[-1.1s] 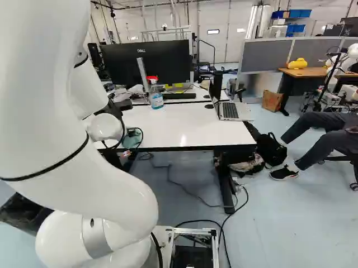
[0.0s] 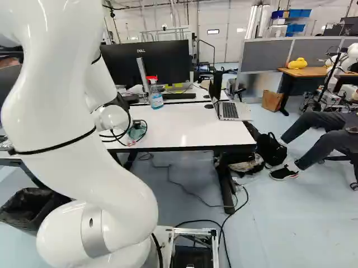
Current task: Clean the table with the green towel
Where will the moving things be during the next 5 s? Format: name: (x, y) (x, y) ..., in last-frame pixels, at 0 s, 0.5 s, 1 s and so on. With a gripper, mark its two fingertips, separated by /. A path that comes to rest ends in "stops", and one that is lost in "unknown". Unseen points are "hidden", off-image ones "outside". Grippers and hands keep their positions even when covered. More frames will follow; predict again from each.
green towel: (136, 132) (136, 131) (135, 129) (135, 127) (138, 125) (144, 124) (150, 122) (156, 121) (164, 121) (172, 120) (180, 120)
robot's right gripper: (135, 129)/(139, 128) (134, 125)/(138, 124) (134, 126)/(138, 125) (135, 125)/(139, 125) (137, 123)/(141, 122) (145, 122)/(149, 122) (150, 120)/(154, 119) (156, 119)/(160, 119) (164, 119)/(168, 119) (172, 119)/(176, 119) (181, 118)/(185, 119)

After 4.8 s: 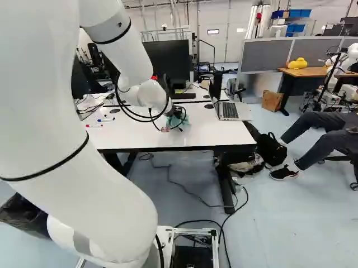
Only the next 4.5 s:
green towel: (177, 120) (185, 120) (187, 123) (190, 127) stops
robot's right gripper: (178, 118)/(181, 119) (186, 118)/(190, 119) (187, 118)/(193, 118) (179, 116)/(201, 118) (178, 116)/(200, 119) (176, 117)/(198, 119) (170, 119)/(193, 121) (162, 123)/(186, 124) (157, 126)/(181, 126) (153, 128)/(178, 128)

